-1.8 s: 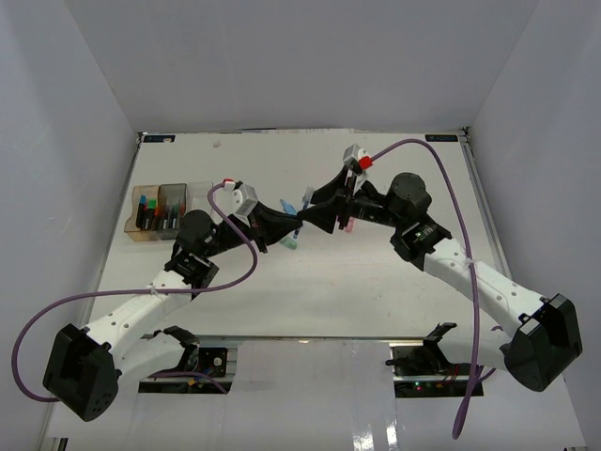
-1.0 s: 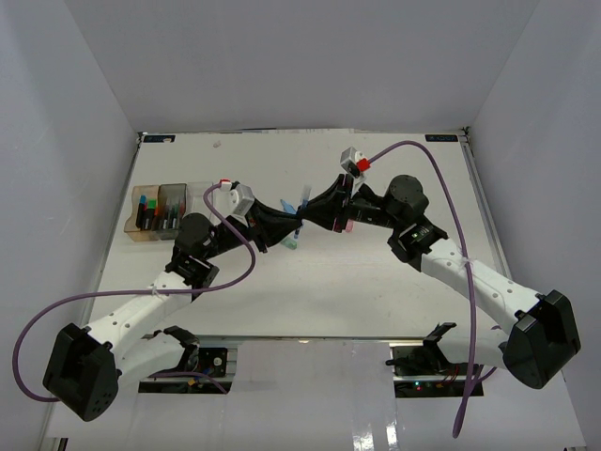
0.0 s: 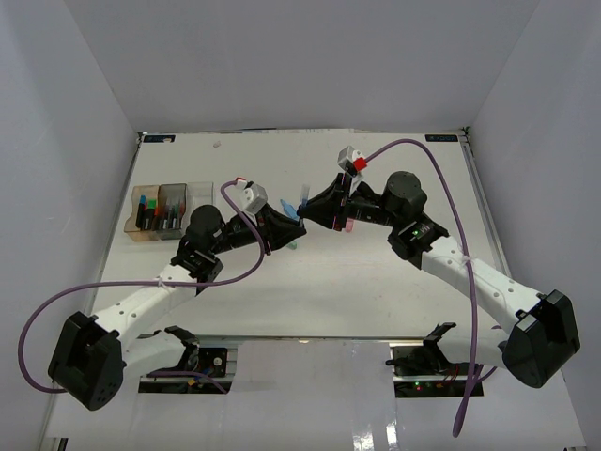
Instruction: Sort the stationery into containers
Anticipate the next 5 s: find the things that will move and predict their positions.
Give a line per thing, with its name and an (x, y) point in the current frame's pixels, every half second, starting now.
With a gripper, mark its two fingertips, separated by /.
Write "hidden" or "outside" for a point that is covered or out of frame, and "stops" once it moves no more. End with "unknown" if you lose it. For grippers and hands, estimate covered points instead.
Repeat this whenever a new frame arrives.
robot's left gripper: (305, 227)/(307, 230) (306, 228)/(307, 230) (307, 227)/(308, 229) (307, 224)/(308, 226) (306, 223)/(308, 227) (296, 217)/(306, 239) (290, 157)/(304, 177) (297, 178)/(303, 196) (290, 160)/(298, 181) (289, 171)/(293, 189) (290, 175)/(293, 192)
robot's right gripper: (297, 209)/(298, 207) (297, 210)/(298, 205) (293, 210)/(296, 200) (287, 214)/(288, 206) (285, 212)/(286, 210) (296, 205)/(297, 203) (295, 222)/(296, 219) (290, 221)/(290, 218) (287, 220)/(287, 217) stops

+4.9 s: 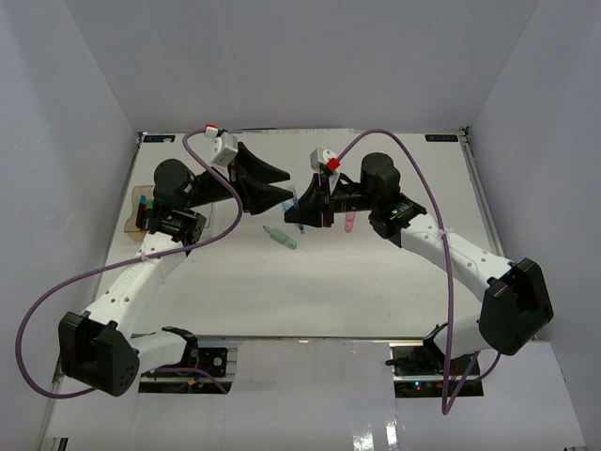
robot's left gripper: (290, 175)/(293, 192) (291, 177)/(293, 187) (292, 180)/(293, 185) (293, 183)/(294, 186) (301, 186)/(302, 189) (294, 191)/(295, 194) (295, 191)/(295, 194) (295, 191)/(296, 193) (296, 183)/(297, 185) (296, 183)/(297, 185) (301, 177)/(302, 179)

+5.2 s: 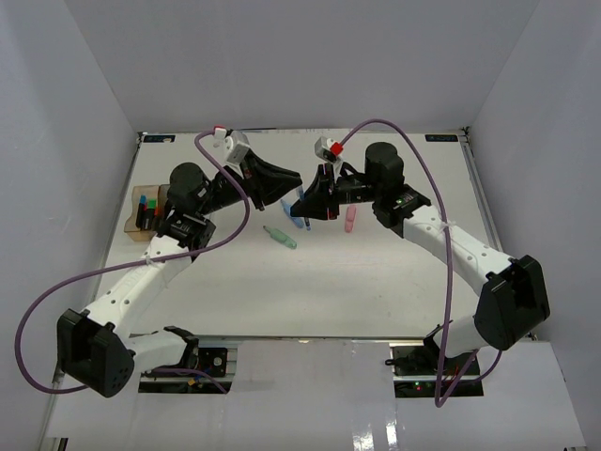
blue pen with clear cap: (304, 207) (304, 222) (302, 242) (240, 220) (188, 203) (170, 204) (172, 213) (173, 214) hidden hidden hidden
robot's left gripper: (302, 180)/(303, 182) (303, 195)/(304, 197) (304, 211)/(305, 212) (252, 189)/(254, 190) (176, 171)/(179, 172) (170, 184)/(172, 184) (167, 184)/(185, 183) (190, 201)/(216, 196) (198, 208)/(222, 202) stops
robot's right gripper: (290, 209)/(290, 207) (294, 204)/(294, 195) (301, 224)/(303, 194) (315, 247)/(325, 223) (319, 266)/(328, 244) (319, 269)/(327, 247) (318, 263)/(330, 243) (297, 250)/(313, 229) (286, 250)/(301, 230) (288, 251)/(300, 235) (290, 247)/(295, 241)

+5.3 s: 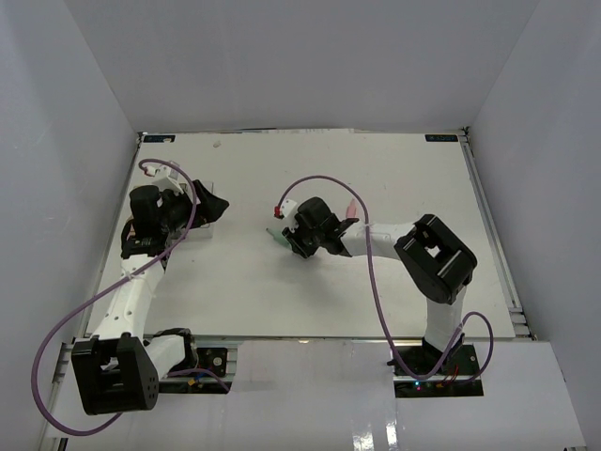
green highlighter: (282, 240) (279, 232) (281, 212) (283, 210) (284, 209) (286, 209) (285, 208) (279, 196) (291, 212) (293, 221) (292, 226)
robot's left gripper: (205, 208)/(227, 202) (235, 231)/(251, 223) (262, 231)/(275, 225) (280, 225)/(288, 222) (288, 224)/(294, 222) (294, 222)/(295, 222) (291, 224)/(293, 223) (281, 207)/(283, 208) (288, 222)/(289, 224) (288, 232)/(289, 234) (288, 236)/(289, 238)
robot's right gripper: (293, 249)/(297, 244) (291, 244)/(295, 240) (290, 228)/(295, 224) (291, 230)/(296, 226) (291, 229)/(296, 226) (292, 229)/(298, 226) (291, 239)/(312, 227) (318, 228)/(339, 211) (313, 224)/(323, 203) (303, 223)/(308, 205) (295, 224)/(298, 211)

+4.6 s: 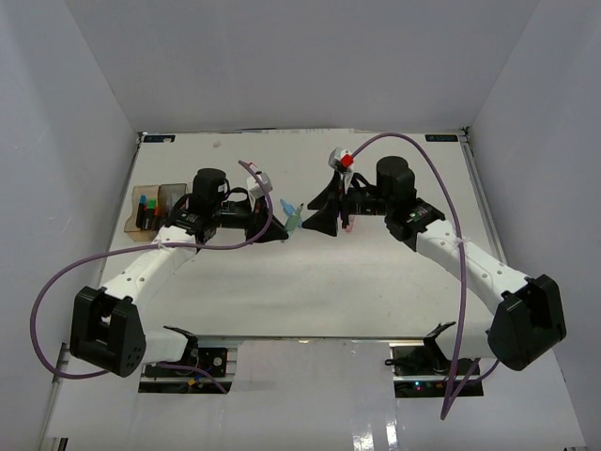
robot's right gripper: (301, 224)/(306, 207) (295, 224)/(298, 212) (295, 223)/(296, 216) (294, 220)/(295, 215) (294, 216)/(294, 214) (295, 216)/(295, 213) (296, 216)/(297, 213) (297, 219)/(298, 210) (296, 223)/(297, 209) (296, 231)/(297, 216) (295, 239)/(296, 224)

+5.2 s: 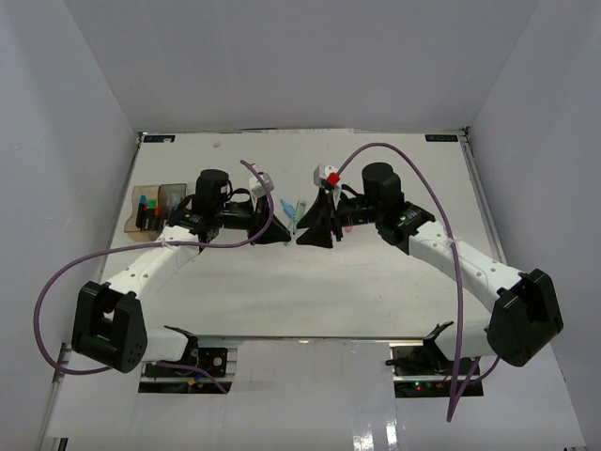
green highlighter: (296, 221) (296, 220) (296, 219) (294, 220) (293, 223) (293, 226) (291, 230) (290, 233) stops
robot's right gripper: (295, 241)/(296, 226) (294, 242)/(294, 228) (291, 245)/(291, 231) (290, 247)/(290, 232) (288, 248)/(288, 233) (293, 249)/(293, 232) (296, 225)/(299, 209) (295, 232)/(296, 220) (294, 236)/(294, 225) (290, 235)/(290, 225) (290, 234)/(290, 226)

